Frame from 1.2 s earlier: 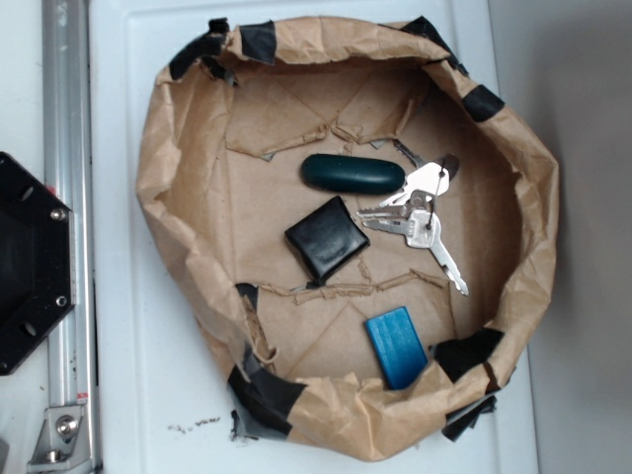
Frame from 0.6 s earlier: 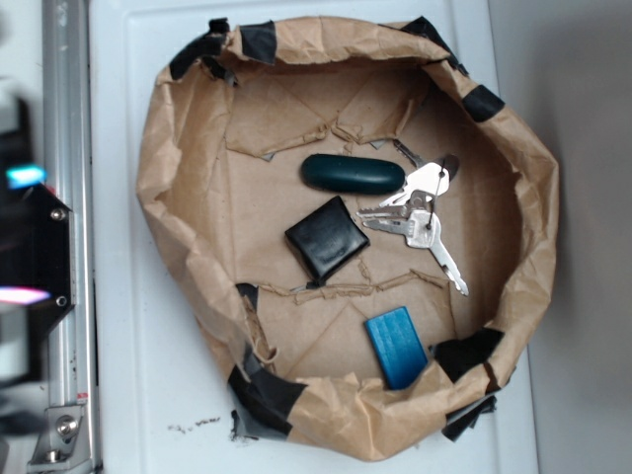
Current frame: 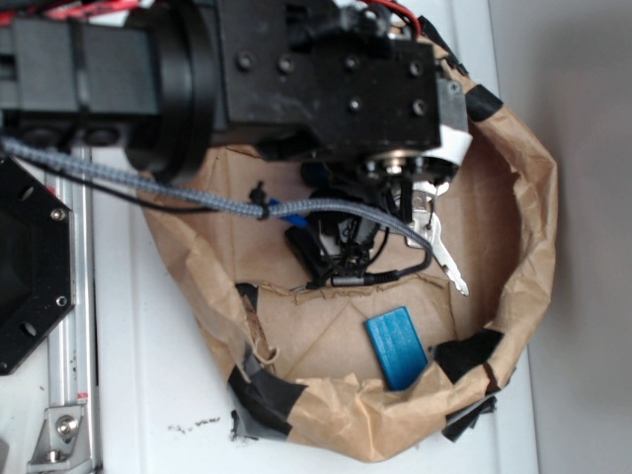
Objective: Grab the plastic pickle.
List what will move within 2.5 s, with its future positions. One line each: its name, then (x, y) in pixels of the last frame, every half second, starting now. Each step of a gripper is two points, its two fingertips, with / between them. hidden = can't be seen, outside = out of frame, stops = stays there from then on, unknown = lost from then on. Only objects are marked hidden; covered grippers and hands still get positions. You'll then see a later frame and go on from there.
dark green plastic pickle: (353, 174) (353, 174) (353, 174) (350, 172) (335, 166) (316, 159)
robot gripper: (331, 229)/(331, 138) (337, 230)/(336, 138) (368, 234)/(363, 138) (384, 219)/(378, 132) (368, 208)/(361, 128) (346, 201)/(338, 125)

